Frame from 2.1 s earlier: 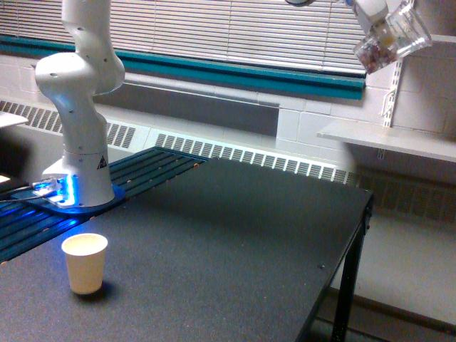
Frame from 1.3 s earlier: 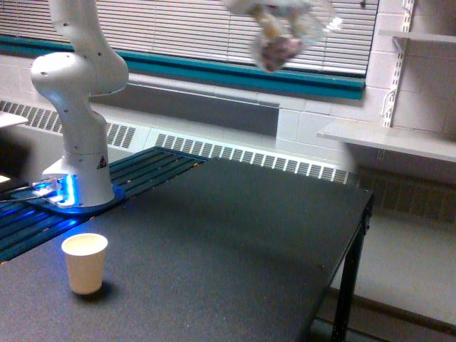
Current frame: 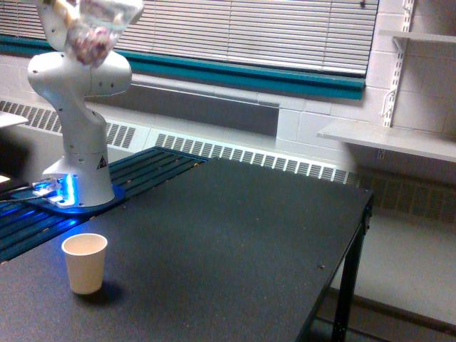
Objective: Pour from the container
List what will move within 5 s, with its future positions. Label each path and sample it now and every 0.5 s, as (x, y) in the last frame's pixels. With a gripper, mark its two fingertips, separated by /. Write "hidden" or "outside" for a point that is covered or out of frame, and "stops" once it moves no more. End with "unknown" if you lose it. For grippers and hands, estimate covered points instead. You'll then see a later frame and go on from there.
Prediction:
clear plastic jar: (98, 27) (98, 99) (78, 125) (58, 151) (38, 177) (35, 188) (31, 199) (28, 207) (27, 204) (27, 201) (27, 199)
red and white candies: (90, 46) (89, 117) (69, 141) (49, 165) (28, 189) (22, 199) (15, 210) (10, 217) (10, 214) (10, 211) (10, 207)
gripper: (95, 26)/(100, 27) (94, 100)/(98, 101) (64, 130)/(69, 130) (27, 162)/(32, 163) (28, 181)/(33, 181) (30, 196)/(34, 196) (18, 204)/(22, 204) (23, 211)/(27, 211) (49, 213)/(52, 213) (34, 205)/(37, 206) (19, 199)/(22, 200)

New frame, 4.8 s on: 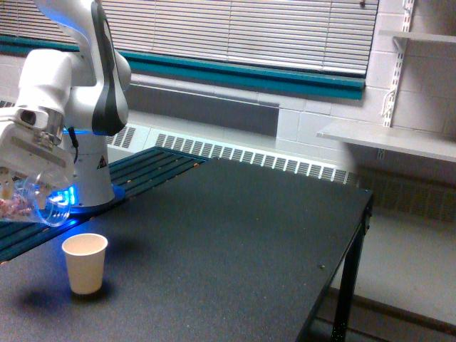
clear plastic jar: (27, 199) (37, 189) (54, 173) (43, 166) (33, 169) (37, 173) (37, 183) (38, 191) (38, 199) (40, 206) (43, 211)
red and white candies: (10, 209) (21, 198) (38, 182) (30, 176) (25, 180) (30, 184) (30, 193) (30, 200) (32, 207) (33, 214) (37, 220)
gripper: (20, 200)/(23, 201) (33, 196)/(36, 197) (61, 178)/(63, 180) (41, 166)/(42, 168) (26, 170)/(28, 172) (31, 174)/(33, 175) (32, 182)/(35, 183) (31, 191)/(33, 192) (34, 197)/(36, 198) (31, 201)/(33, 202) (38, 209)/(40, 210)

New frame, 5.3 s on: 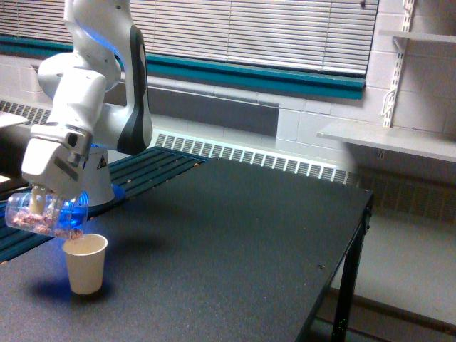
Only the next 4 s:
clear plastic jar: (47, 214) (48, 214) (49, 214) (54, 211) (53, 210) (45, 209) (38, 209) stops
red and white candies: (41, 223) (42, 223) (43, 224) (48, 220) (47, 219) (42, 219) (45, 225) (70, 242) (80, 253)
gripper: (42, 213)/(44, 214) (39, 216)/(41, 216) (43, 214)/(44, 215) (50, 209)/(51, 210) (49, 209)/(50, 210) (40, 207)/(41, 208) (32, 207)/(33, 208) stops

